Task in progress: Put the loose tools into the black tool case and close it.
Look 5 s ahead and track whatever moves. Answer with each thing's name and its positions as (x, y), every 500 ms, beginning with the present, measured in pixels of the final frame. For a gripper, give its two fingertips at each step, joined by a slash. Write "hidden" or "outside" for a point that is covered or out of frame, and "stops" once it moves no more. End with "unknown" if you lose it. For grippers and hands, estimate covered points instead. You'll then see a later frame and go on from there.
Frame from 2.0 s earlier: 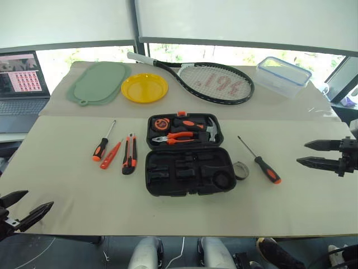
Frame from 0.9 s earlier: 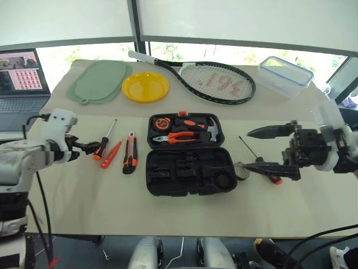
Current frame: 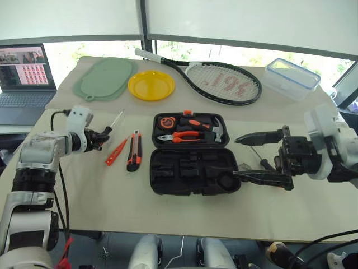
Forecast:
black and orange screwdriver: (108, 132) (187, 140) (184, 152) stops
black and orange screwdriver: (268, 165) (268, 165) (268, 165) (268, 165) (268, 165) (268, 165) (268, 165) (268, 165) (268, 165) (269, 163) (230, 122)
left gripper: (101, 138)/(110, 137) (177, 136)/(174, 147) (175, 151)/(173, 157) (180, 149)/(177, 165) (178, 149)/(176, 152) (180, 149)/(178, 152) (179, 142)/(178, 151) (175, 127)/(176, 148) (182, 130)/(183, 158) (177, 127)/(180, 155) (153, 146)/(157, 173)
right gripper: (234, 141)/(232, 173) (238, 153)/(231, 180) (246, 152)/(235, 178) (246, 150)/(234, 175) (245, 151)/(234, 175) (247, 151)/(235, 175) (271, 162)/(255, 180) (313, 180)/(289, 188) (288, 166)/(270, 173) (280, 168)/(268, 172) (244, 126)/(238, 136)

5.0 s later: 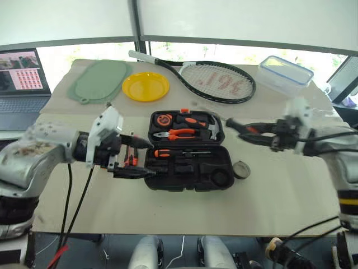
black and orange screwdriver: (230, 122) (202, 155) (202, 156) (202, 159) stops
orange voltage tester pen: hidden hidden hidden hidden hidden hidden (115, 153) (115, 153) (115, 153) (124, 153) (145, 156)
left gripper: (153, 146)/(157, 173) (155, 151)/(157, 179) (155, 147)/(159, 176) (156, 145)/(159, 173) (156, 144)/(159, 172) (150, 142)/(156, 168) (109, 154)/(124, 172) (75, 166)/(97, 175) (102, 149)/(118, 158) (120, 149)/(130, 155) (141, 152)/(147, 159)
right gripper: (244, 126)/(238, 136) (215, 151)/(216, 161) (213, 151)/(214, 162) (208, 147)/(209, 163) (197, 151)/(196, 156) (195, 150)/(195, 155) (200, 137)/(198, 153) (206, 134)/(206, 163) (206, 138)/(203, 169) (210, 145)/(203, 176) (217, 151)/(209, 179)

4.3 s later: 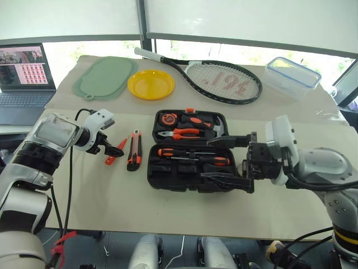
orange voltage tester pen: (116, 152) (136, 155) (157, 158) (174, 160) (176, 164) stops
left gripper: (111, 148)/(124, 154) (132, 151)/(140, 158) (154, 154)/(156, 161) (171, 156)/(170, 164) (175, 160)/(173, 167) (175, 154)/(171, 172) (181, 158)/(180, 162) (181, 159)/(180, 163) (181, 160)/(180, 163) (151, 156)/(157, 162) (113, 152)/(129, 160)
right gripper: (206, 143)/(200, 175) (214, 149)/(207, 178) (222, 154)/(213, 181) (230, 157)/(218, 182) (232, 155)/(219, 178) (232, 154)/(218, 178) (234, 152)/(220, 175) (234, 152)/(220, 175) (233, 152)/(220, 175) (223, 150)/(213, 174) (210, 148)/(205, 173)

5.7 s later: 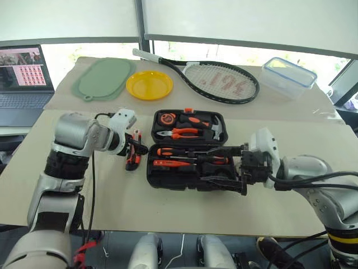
black and orange utility knife: (134, 152) (136, 150) (147, 149) (176, 146) (183, 178) stops
left gripper: (132, 145)/(148, 151) (134, 146)/(147, 152) (144, 145)/(151, 153) (170, 141)/(172, 157) (178, 175)/(176, 186) (177, 175)/(175, 186) (181, 172)/(174, 192) (184, 174)/(182, 177) (182, 177)/(180, 180) (180, 152)/(179, 160) (168, 145)/(170, 170)
right gripper: (206, 152)/(200, 178) (209, 152)/(202, 177) (214, 154)/(206, 179) (224, 161)/(215, 186) (233, 160)/(219, 183) (232, 159)/(218, 182) (229, 162)/(216, 184) (230, 161)/(216, 184) (230, 161)/(216, 184) (256, 169)/(240, 188) (311, 192)/(296, 212)

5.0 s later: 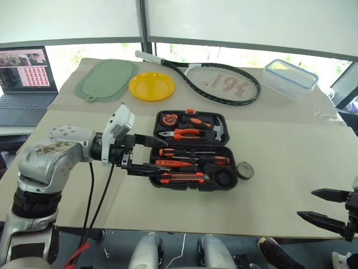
black and orange screwdriver: (183, 152) (183, 152) (183, 152) (183, 152) (183, 152) (183, 152) (183, 152) (183, 161) (183, 172) (183, 177) (182, 177)
black and orange screwdriver: (204, 160) (204, 160) (204, 160) (204, 160) (204, 160) (204, 160) (204, 160) (205, 169) (206, 181) (206, 185) (206, 185)
orange voltage tester pen: (176, 164) (176, 164) (176, 164) (176, 164) (176, 164) (176, 164) (176, 164) (175, 173) (173, 185) (173, 190) (173, 191)
black and orange utility knife: (181, 178) (181, 178) (181, 178) (181, 178) (181, 178) (181, 178) (181, 178) (181, 188) (180, 202) (180, 207) (180, 208)
roll of electrical tape: (244, 171) (244, 171) (252, 171) (240, 163) (225, 178) (225, 178) (224, 178) (226, 190) (228, 204) (228, 209) (229, 208)
black tool case: (192, 152) (192, 152) (192, 152) (192, 152) (192, 152) (192, 152) (192, 152) (192, 161) (193, 172) (193, 177) (193, 176)
left gripper: (168, 145)/(170, 170) (170, 145)/(173, 173) (173, 145)/(175, 174) (173, 147)/(175, 176) (173, 147)/(175, 177) (158, 150)/(159, 166) (143, 154)/(143, 156) (147, 165)/(147, 167) (145, 176)/(145, 179) (141, 172)/(142, 175) (146, 161)/(147, 164)
right gripper: (311, 192)/(296, 212) (251, 164)/(243, 186) (247, 173)/(240, 179) (235, 167)/(230, 173) (222, 177)/(223, 189) (234, 168)/(235, 175) (247, 158)/(247, 160) (241, 171)/(242, 173) (241, 184)/(242, 187) (243, 181)/(242, 184) (237, 169)/(236, 172)

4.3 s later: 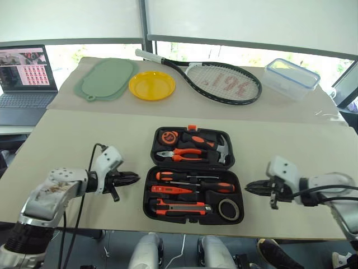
black and orange utility knife: (180, 207) (180, 208) (180, 208) (182, 205) (180, 202) (178, 199) hidden hidden hidden hidden hidden
black tool case: (193, 177) (193, 176) (193, 175) (194, 170) (193, 174) (192, 179) (191, 183) (194, 184) (194, 181) (194, 177) (193, 173)
left gripper: (139, 176)/(140, 179) (144, 166)/(145, 168) (149, 155)/(149, 158) (153, 145)/(153, 147) (144, 144)/(150, 152) (134, 144)/(148, 156) (122, 145)/(139, 160) (139, 142)/(142, 146) (159, 148)/(158, 151) (180, 157)/(178, 160) (200, 165)/(199, 169)
right gripper: (246, 186)/(244, 189) (239, 173)/(239, 177) (233, 161)/(233, 165) (228, 148)/(228, 151) (233, 154)/(233, 163) (239, 161)/(237, 175) (250, 182)/(242, 198) (237, 222)/(236, 227) (233, 220)/(233, 222) (231, 207)/(232, 210) (229, 195)/(230, 197)

